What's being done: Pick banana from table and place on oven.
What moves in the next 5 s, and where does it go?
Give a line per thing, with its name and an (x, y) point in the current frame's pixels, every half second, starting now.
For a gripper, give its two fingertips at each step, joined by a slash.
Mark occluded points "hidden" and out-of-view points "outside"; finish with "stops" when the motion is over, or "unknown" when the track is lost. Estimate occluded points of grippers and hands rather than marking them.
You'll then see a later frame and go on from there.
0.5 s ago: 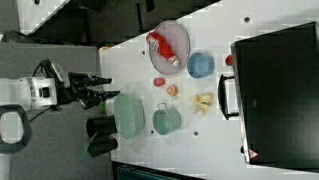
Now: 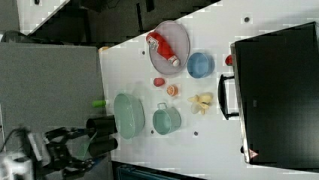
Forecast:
peeled plush banana: (201, 103) (201, 103) (201, 103) (201, 103) (202, 104) (203, 104) (190, 102) (172, 98) (156, 95) (192, 102) (253, 114)
black robot gripper: (93, 130)/(105, 157) (125, 118)/(137, 142) (158, 106)/(169, 126) (187, 95)/(198, 113) (192, 98)/(201, 111) (198, 101)/(204, 109) (186, 99)/(191, 106) (168, 96)/(173, 103) (149, 92)/(156, 101) (184, 98)/(191, 109) (245, 108)/(250, 121)

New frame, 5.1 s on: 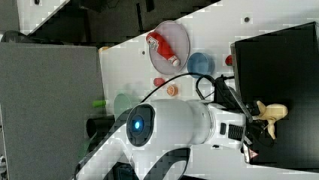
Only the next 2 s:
black robot gripper: (260, 110)/(265, 124) (240, 106)/(251, 124) (221, 102)/(238, 124) (157, 103)/(170, 125) (93, 106)/(98, 126)

